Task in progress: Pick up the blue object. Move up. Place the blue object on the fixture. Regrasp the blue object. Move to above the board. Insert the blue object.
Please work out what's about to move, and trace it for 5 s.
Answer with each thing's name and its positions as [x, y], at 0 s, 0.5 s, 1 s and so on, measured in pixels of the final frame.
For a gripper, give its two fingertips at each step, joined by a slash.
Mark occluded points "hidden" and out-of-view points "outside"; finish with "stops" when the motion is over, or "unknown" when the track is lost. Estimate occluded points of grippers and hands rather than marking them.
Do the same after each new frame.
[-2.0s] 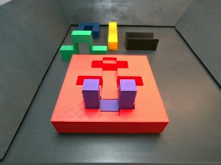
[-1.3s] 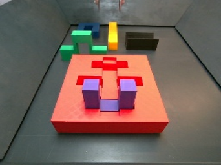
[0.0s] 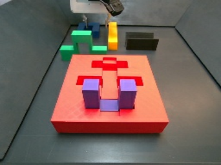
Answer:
blue U-shaped block: [88, 30] [88, 30] [88, 30] [88, 30] [88, 30] [88, 30] [86, 30] [85, 29] [85, 26] [85, 23] [86, 20]
gripper: [106, 27]/[88, 27] [105, 29]/[87, 28] [105, 31]/[87, 30] [103, 33]/[86, 33] [102, 34]/[84, 33] [102, 34]/[84, 33] [101, 35]/[84, 33] [97, 34]/[89, 34] [97, 34]/[89, 34] [96, 34]/[88, 33] [96, 24]/[88, 24]

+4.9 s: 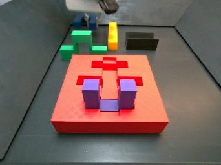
blue U-shaped block: [85, 21] [90, 18] [94, 15] [99, 12] [108, 13] [118, 9] [127, 10] [135, 13] [142, 19] [145, 28] [146, 32]
gripper: [97, 27]/[89, 27] [95, 25]/[87, 24] [99, 22]/[91, 21] [112, 15]/[103, 15] [123, 15]/[113, 16] [133, 10]/[122, 10] [144, 9]/[133, 10] [152, 9]/[140, 10] [158, 14]/[147, 15] [162, 25]/[152, 26] [162, 29]/[152, 30]

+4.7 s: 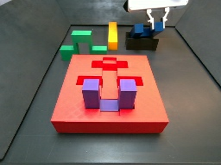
blue U-shaped block: [146, 31] [145, 33] [144, 35] stops
gripper: [163, 28]/[153, 29] [162, 29]/[152, 30] [164, 30]/[146, 32] [175, 18]/[152, 21] [181, 13]/[156, 17] [183, 14]/[158, 18] [184, 14]/[158, 17] [181, 13]/[156, 15] [172, 22]/[149, 25] [167, 25]/[145, 29] [168, 28]/[145, 32]

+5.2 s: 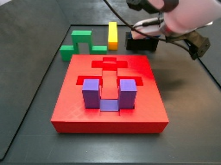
blue U-shaped block: [144, 35] [145, 35] [145, 35] [145, 34] [146, 33] [146, 31] [148, 22] hidden hidden hidden hidden
gripper: [167, 32]/[145, 36] [166, 33]/[145, 36] [166, 33]/[145, 36] [160, 33]/[151, 34] [161, 31]/[151, 32] [161, 30]/[151, 31] [162, 24]/[152, 25] outside outside outside outside

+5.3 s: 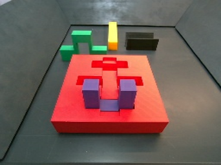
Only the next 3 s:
blue U-shaped block: hidden [98, 7] [101, 21] [105, 36] [107, 48] [109, 54] [110, 60]
gripper: outside outside [135, 17]/[118, 18] [129, 30]/[113, 31] [129, 39]/[114, 41] [129, 45]/[115, 46] [129, 56]/[116, 57]

